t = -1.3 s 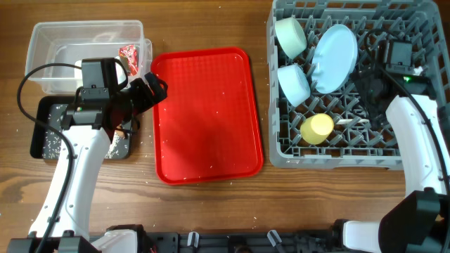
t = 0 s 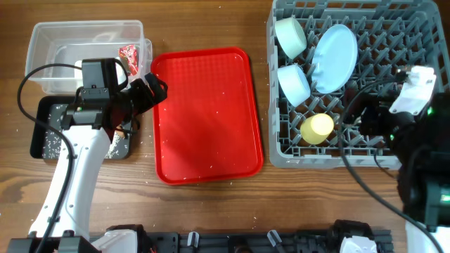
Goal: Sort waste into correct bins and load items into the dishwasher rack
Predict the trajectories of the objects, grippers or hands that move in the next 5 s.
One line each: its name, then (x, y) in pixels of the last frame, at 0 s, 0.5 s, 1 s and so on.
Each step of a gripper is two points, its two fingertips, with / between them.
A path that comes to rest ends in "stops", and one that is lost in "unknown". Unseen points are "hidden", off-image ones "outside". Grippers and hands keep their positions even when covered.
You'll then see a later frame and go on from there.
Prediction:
robot's left gripper: (139, 103)/(166, 86) (139, 103)/(166, 86) (139, 103)/(166, 86) (139, 103)/(166, 86) (134, 98)/(162, 82) (117, 95)/(154, 94) (120, 126)/(156, 127) (120, 131)/(155, 131) (123, 134)/(157, 134) stops
robot's right gripper: (347, 87)/(389, 90) (324, 122)/(364, 117) (318, 130)/(356, 126) stops

